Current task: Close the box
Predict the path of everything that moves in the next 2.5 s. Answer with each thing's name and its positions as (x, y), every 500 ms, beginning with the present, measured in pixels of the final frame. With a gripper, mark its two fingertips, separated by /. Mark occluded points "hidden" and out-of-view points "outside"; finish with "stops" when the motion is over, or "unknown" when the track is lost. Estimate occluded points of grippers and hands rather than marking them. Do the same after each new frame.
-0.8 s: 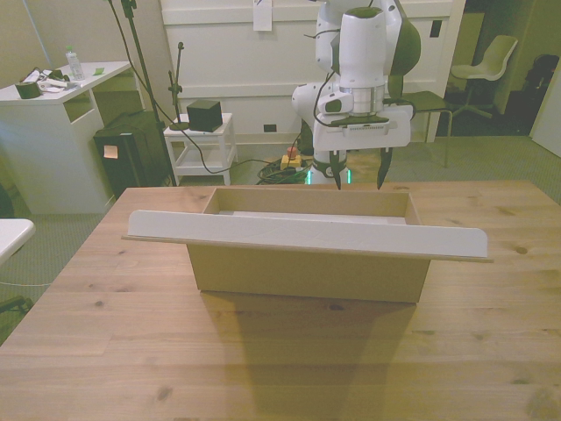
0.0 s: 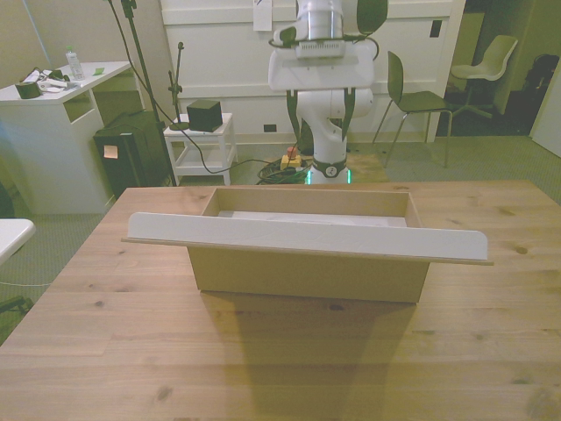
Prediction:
brown cardboard box with hinged lid: (308, 244) (308, 244) (308, 244) (308, 244) (308, 244) (309, 229)
robot gripper: (297, 139)/(343, 138) (312, 93)/(378, 91) (309, 95)/(392, 91) (286, 134)/(375, 131) (262, 233)/(349, 238) (275, 235)/(354, 236)

